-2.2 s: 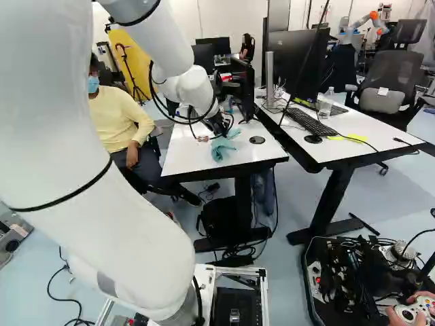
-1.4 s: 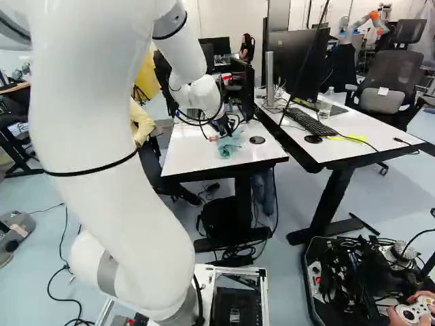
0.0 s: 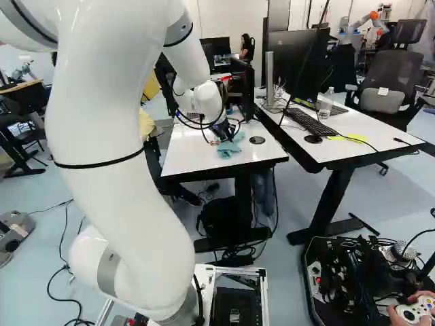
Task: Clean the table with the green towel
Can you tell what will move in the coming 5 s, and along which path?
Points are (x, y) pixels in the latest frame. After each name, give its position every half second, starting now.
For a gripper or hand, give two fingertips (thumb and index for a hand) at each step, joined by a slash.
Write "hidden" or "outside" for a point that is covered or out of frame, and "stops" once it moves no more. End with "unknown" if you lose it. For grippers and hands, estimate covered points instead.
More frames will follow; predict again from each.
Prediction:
green towel: (230, 145) (230, 145) (237, 147) (241, 150) (242, 153) (239, 153) (233, 150) (228, 147) (226, 143) (225, 139) (222, 138)
robot's right gripper: (229, 144)/(232, 144) (230, 145)/(233, 145) (239, 146)/(242, 147) (249, 149)/(253, 150) (249, 154)/(253, 155) (240, 151)/(243, 151) (231, 147)/(234, 148) (227, 145)/(230, 146) (226, 139)/(230, 139) (226, 133)/(229, 134) (224, 133)/(227, 133)

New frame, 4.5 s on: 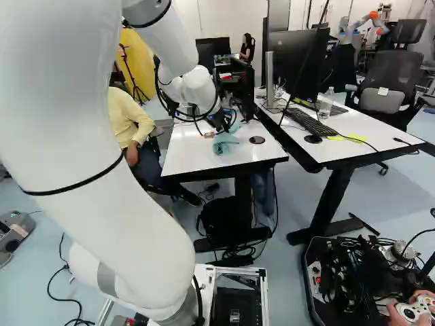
green towel: (225, 139) (222, 138) (217, 135) (208, 133) (199, 132) (191, 132) (185, 131) (189, 137) stops
operator hand on the left: (425, 314)/(391, 300) (421, 314)/(391, 300) (419, 314)/(392, 299) (419, 315)/(392, 298) (419, 315)/(390, 299) (418, 315)/(389, 299) (420, 315)/(389, 300) (423, 315)/(392, 299) (415, 307)/(393, 298) (411, 304)/(393, 297) (410, 305)/(392, 298)
yellow-sleeved person's hand: (137, 158)/(131, 167) (137, 158)/(132, 167) (137, 153)/(134, 161) outside outside (137, 150)/(137, 156) (138, 149)/(137, 156) (138, 149)/(137, 156) (138, 149)/(137, 156) (138, 150)/(136, 157) (138, 154)/(135, 162)
robot's right gripper: (226, 133)/(229, 134) (224, 133)/(227, 133) (217, 129)/(220, 130) (209, 127)/(212, 127) (199, 127)/(203, 127) (190, 127)/(194, 126) (185, 126)/(188, 126) (180, 126)/(192, 125) (174, 126)/(198, 123) stops

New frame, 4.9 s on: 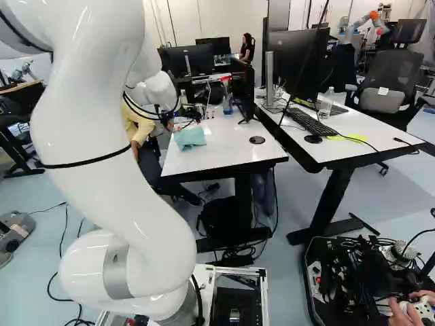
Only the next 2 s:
yellow-sleeved person's hand: (138, 153)/(136, 162) (138, 156)/(134, 164) (137, 158)/(132, 167) (131, 161)/(123, 170) (97, 168)/(92, 175)
robot's right gripper: (175, 126)/(200, 124) (178, 128)/(203, 126) (182, 132)/(208, 130) (185, 138)/(213, 137) (187, 144)/(216, 143)

